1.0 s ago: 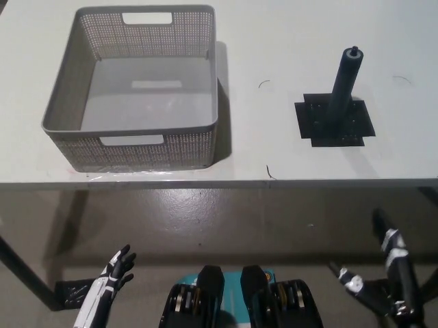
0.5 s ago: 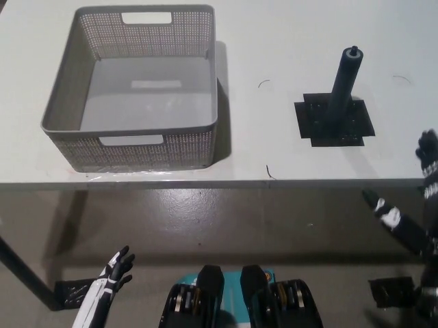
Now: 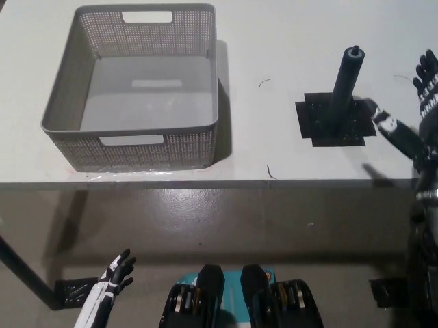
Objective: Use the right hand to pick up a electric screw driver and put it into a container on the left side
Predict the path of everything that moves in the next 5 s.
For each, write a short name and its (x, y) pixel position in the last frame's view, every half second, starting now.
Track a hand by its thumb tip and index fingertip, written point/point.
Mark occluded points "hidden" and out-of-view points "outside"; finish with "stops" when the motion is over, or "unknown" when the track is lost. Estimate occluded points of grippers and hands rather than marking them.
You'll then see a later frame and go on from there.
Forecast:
black cylindrical electric screwdriver: (343, 88) (343, 88) (343, 88) (343, 88) (343, 88) (341, 86) (348, 83) (326, 11) hidden hidden (127, 16)
left robot hand: (132, 279)/(129, 250) (131, 284)/(128, 255) (130, 285)/(127, 256) (130, 287)/(128, 257) (134, 295)/(132, 265) (134, 292)/(133, 262) (133, 292)/(133, 262) (133, 294)/(133, 264) (134, 295)/(136, 266) (144, 299)/(146, 269) (163, 300)/(165, 277)
right robot hand: (367, 101)/(429, 51) (351, 82)/(393, 46) (333, 83)/(376, 61) (328, 73)/(363, 59) (320, 66)/(355, 60) (327, 77)/(329, 63) (335, 75)/(338, 61) (303, 3)/(308, 0) (222, 0)/(230, 0) (129, 0)/(137, 0) (105, 5)/(113, 0)

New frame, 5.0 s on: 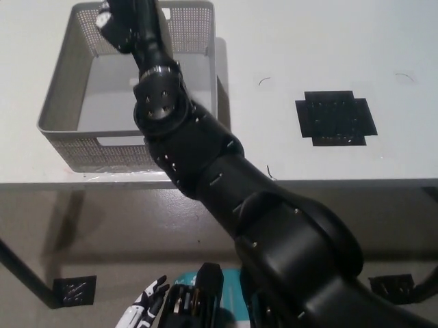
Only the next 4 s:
black cylindrical electric screwdriver: (127, 16) (149, 64) (162, 98) (152, 102) (152, 101) (162, 97) (184, 88) (174, 92) (168, 96)
left robot hand: (163, 300)/(165, 277) (175, 301)/(177, 278) (183, 303)/(183, 282) (188, 304)/(190, 284) (190, 305)/(191, 286) (184, 307)/(186, 286) (159, 305)/(162, 284) (133, 301)/(135, 273) (127, 300)/(127, 271)
right robot hand: (105, 5)/(113, 0) (128, 52)/(144, 26) (131, 64)/(150, 28) (118, 68)/(149, 17) (171, 17)/(226, 0) (278, 71)/(330, 24) (357, 214)/(412, 145) (337, 304)/(378, 268) (337, 307)/(375, 269)

